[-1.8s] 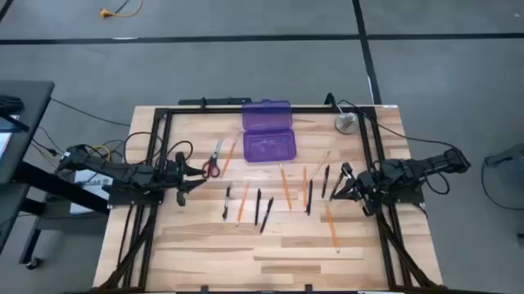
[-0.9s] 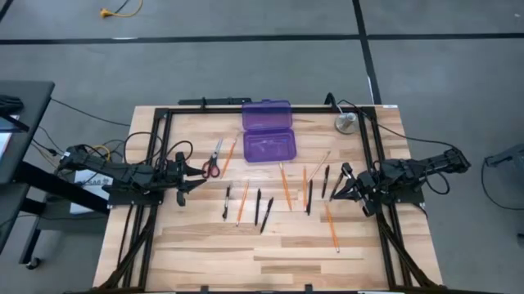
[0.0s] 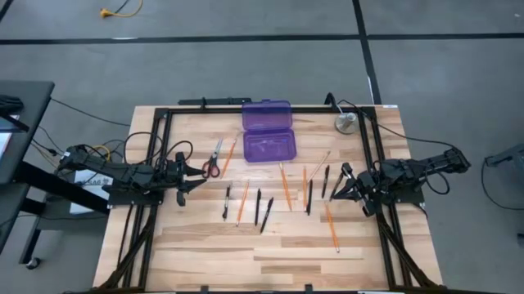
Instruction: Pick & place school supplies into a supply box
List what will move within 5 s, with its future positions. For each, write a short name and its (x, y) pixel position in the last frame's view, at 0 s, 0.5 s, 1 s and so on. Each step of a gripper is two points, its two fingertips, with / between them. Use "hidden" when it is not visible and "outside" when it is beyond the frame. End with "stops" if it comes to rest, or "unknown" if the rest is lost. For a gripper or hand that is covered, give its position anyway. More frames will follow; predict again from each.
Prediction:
robot's left gripper: (207, 174)/(207, 180) (207, 174)/(207, 180) (207, 174)/(207, 180) (207, 173)/(207, 180) (207, 165)/(209, 171) (203, 161)/(208, 165) (199, 161)/(204, 164) (202, 163)/(206, 167) (202, 166)/(206, 170) stops
robot's right gripper: (333, 198)/(333, 198) (333, 198)/(333, 198) (334, 195)/(334, 195) (344, 185)/(344, 185) (332, 174)/(332, 174) (325, 171)/(325, 171) stops

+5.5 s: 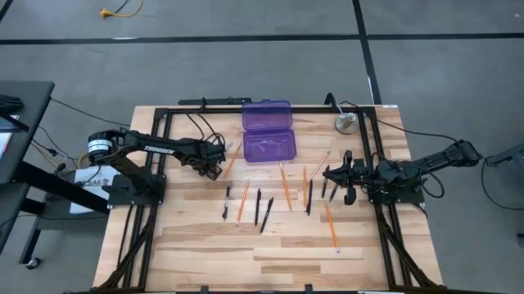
red-handled scissors: (215, 161) (215, 157) (224, 145) (252, 138) (263, 142) (265, 149) stops
robot's left gripper: (202, 165)/(203, 165) (202, 161)/(202, 161) (210, 146)/(210, 146) (236, 136)/(237, 136) (258, 142)/(258, 142) (253, 145)/(253, 145) (253, 147)/(253, 147) (252, 142)/(255, 148) (253, 130)/(255, 138) (252, 115)/(256, 124) (230, 137)/(236, 145)

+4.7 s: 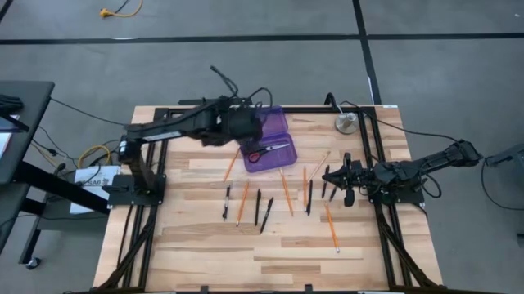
robot's left gripper: (240, 119)/(246, 128) (216, 151)/(222, 159) (215, 201)/(220, 206) (218, 196)/(224, 200) (220, 182)/(226, 185) (223, 186)/(229, 190) (227, 194)/(233, 199) (221, 195)/(228, 199) stops

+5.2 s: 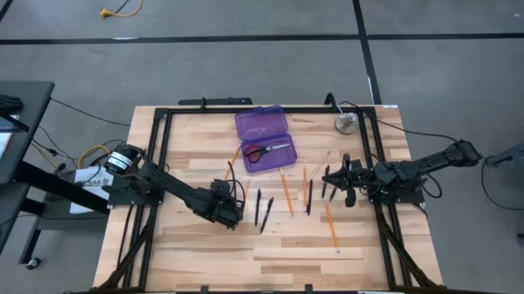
robot's left gripper: (222, 197)/(230, 199) (222, 196)/(230, 199) (222, 199)/(230, 202) (223, 201)/(231, 204) (223, 202)/(230, 204) (228, 204)/(229, 204) (232, 205)/(233, 205) (233, 198)/(234, 199) (242, 170)/(243, 171) (265, 151)/(266, 153) (273, 149)/(273, 150)

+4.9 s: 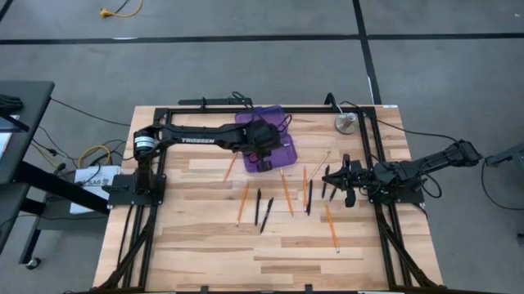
robot's left gripper: (271, 148)/(271, 149) (270, 157)/(270, 159) (270, 156)/(271, 160) (265, 157)/(266, 162) (243, 151)/(246, 156) (231, 150)/(234, 154) (214, 160)/(217, 164) (224, 152)/(228, 154) (231, 156)/(234, 158) (231, 160)/(234, 162) (229, 163)/(232, 165)

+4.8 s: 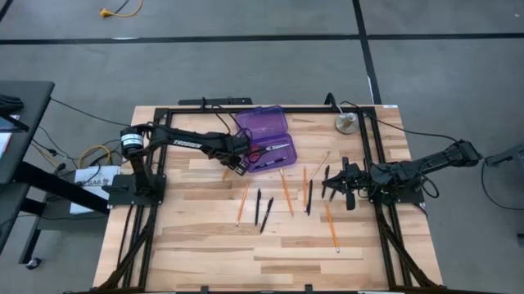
orange pencil: (232, 162) (231, 162) (231, 162) (223, 151) (215, 147) (250, 148) (266, 152) (268, 157) (270, 160) stops
robot's left gripper: (230, 162)/(233, 164) (229, 164)/(231, 165) (229, 164)/(229, 164) (220, 154)/(220, 155) (213, 145)/(213, 145) (269, 138)/(269, 138) (269, 151)/(269, 151) (269, 153)/(270, 153) (268, 150)/(271, 156) (268, 155)/(272, 163) (233, 166)/(239, 174)

